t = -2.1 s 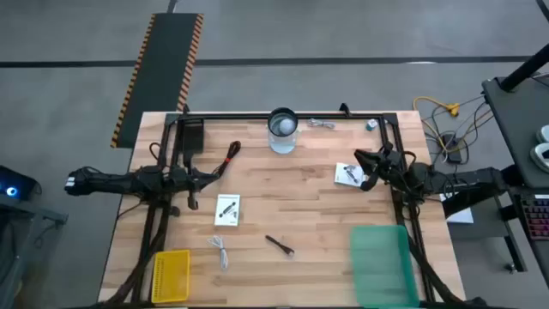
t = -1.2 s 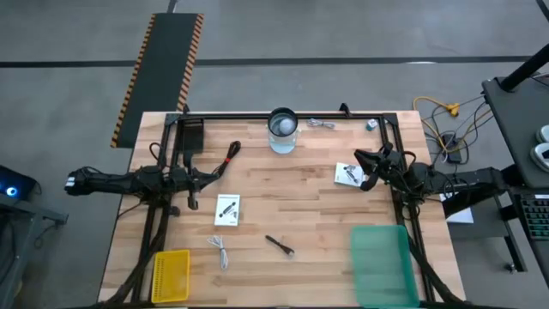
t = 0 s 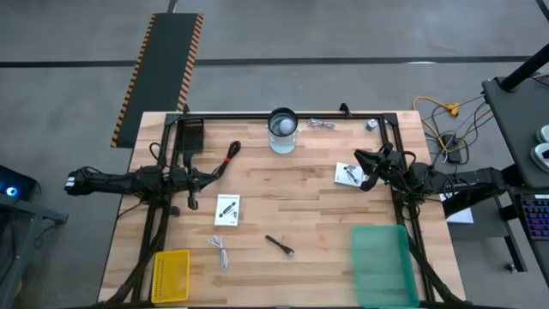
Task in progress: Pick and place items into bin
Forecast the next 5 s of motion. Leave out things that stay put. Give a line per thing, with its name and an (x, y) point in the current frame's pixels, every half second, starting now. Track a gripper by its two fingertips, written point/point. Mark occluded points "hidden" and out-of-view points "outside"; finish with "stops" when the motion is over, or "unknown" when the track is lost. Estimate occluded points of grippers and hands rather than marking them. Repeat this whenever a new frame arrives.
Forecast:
robot's left gripper: (218, 178)/(218, 178) (218, 178)/(218, 178) (218, 178)/(218, 178) (218, 178)/(218, 178) (218, 178)/(218, 178) (218, 178)/(218, 178) (218, 178)/(218, 178) (218, 178)/(218, 178) (218, 177)/(218, 177) (216, 173)/(216, 173) (212, 157)/(215, 166)
robot's right gripper: (353, 152)/(354, 151) (353, 152)/(354, 151) (353, 152)/(354, 151) (353, 152)/(354, 151) (353, 152)/(354, 151) (353, 152)/(354, 151) (353, 152)/(354, 151) (353, 152)/(354, 151) (353, 152)/(354, 151) (355, 150)/(356, 149) (356, 141)/(359, 138)

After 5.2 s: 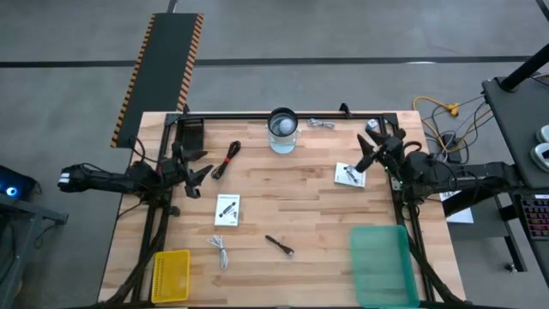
robot's right gripper: (356, 134)/(363, 129) (349, 133)/(359, 127) (345, 123)/(356, 117) (354, 123)/(364, 117) (353, 131)/(366, 124) (356, 128)/(370, 121) (356, 119)/(372, 119) (359, 113)/(374, 119) (363, 117)/(378, 123) (367, 123)/(381, 127) (363, 119)/(376, 125)

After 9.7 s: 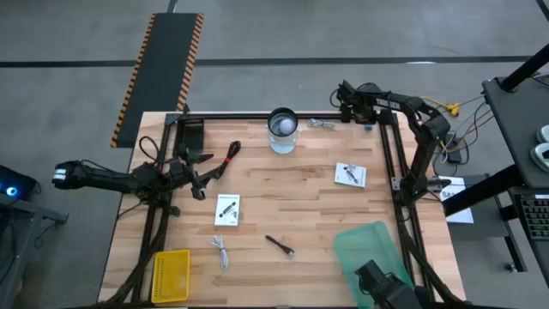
small white and blue charger: (368, 125) (360, 125) (344, 131) (323, 145) (301, 166) (287, 181) (280, 187) stops
robot's left gripper: (216, 157)/(221, 169) (216, 157)/(221, 169) (216, 157)/(221, 169) (216, 157)/(220, 169) (217, 158)/(221, 170) (228, 181)/(227, 195) (252, 183)/(251, 197) (271, 177)/(271, 191) (276, 182)/(274, 195) (280, 181)/(278, 195) (282, 181)/(280, 195)
robot's right gripper: (368, 122)/(368, 122) (360, 120)/(361, 120) (343, 126)/(344, 126) (325, 147)/(326, 147) (300, 166)/(301, 166) (285, 183)/(285, 182) (281, 186)/(281, 185) (280, 189)/(280, 188) (282, 190)/(282, 188) (281, 189)/(281, 187) (278, 188)/(278, 186)

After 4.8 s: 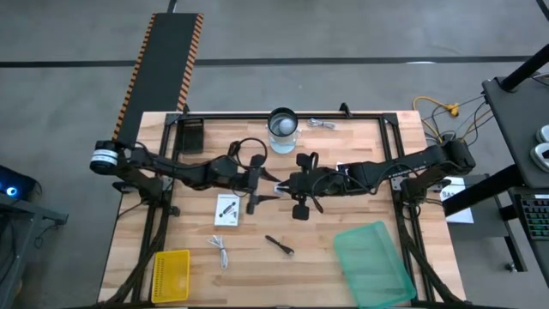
small white and blue charger: (280, 189) (280, 187) (276, 188) (251, 173) hidden hidden hidden hidden hidden hidden (195, 131)
robot's left gripper: (281, 182)/(279, 196) (283, 181)/(282, 191) (280, 185)/(279, 193) (253, 168)/(253, 176) (232, 156)/(235, 161) (218, 146)/(224, 150) (199, 133)/(205, 135) (189, 134)/(195, 136) (184, 132)/(199, 138) (204, 142)/(215, 151) (221, 178)/(223, 192)
robot's right gripper: (278, 187)/(278, 186) (278, 188)/(278, 186) (277, 187)/(277, 186) (278, 185)/(278, 183) (278, 187)/(278, 186) (280, 186)/(281, 185) (282, 178)/(282, 176) (283, 173)/(283, 172) stops

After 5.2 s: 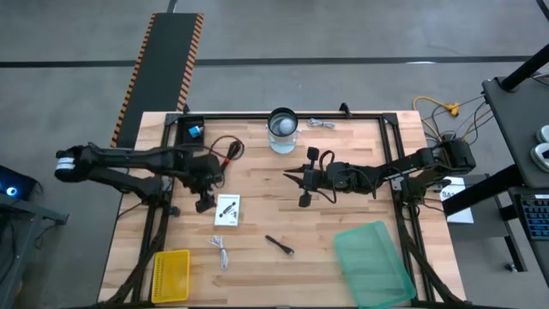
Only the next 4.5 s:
robot's left gripper: (213, 191)/(216, 205) (183, 202)/(187, 217) (179, 203)/(180, 220) (179, 199)/(180, 215) (178, 200)/(177, 216) (176, 200)/(175, 215) (172, 204)/(171, 212) (174, 206)/(173, 214) (199, 208)/(199, 216) (225, 189)/(227, 195)

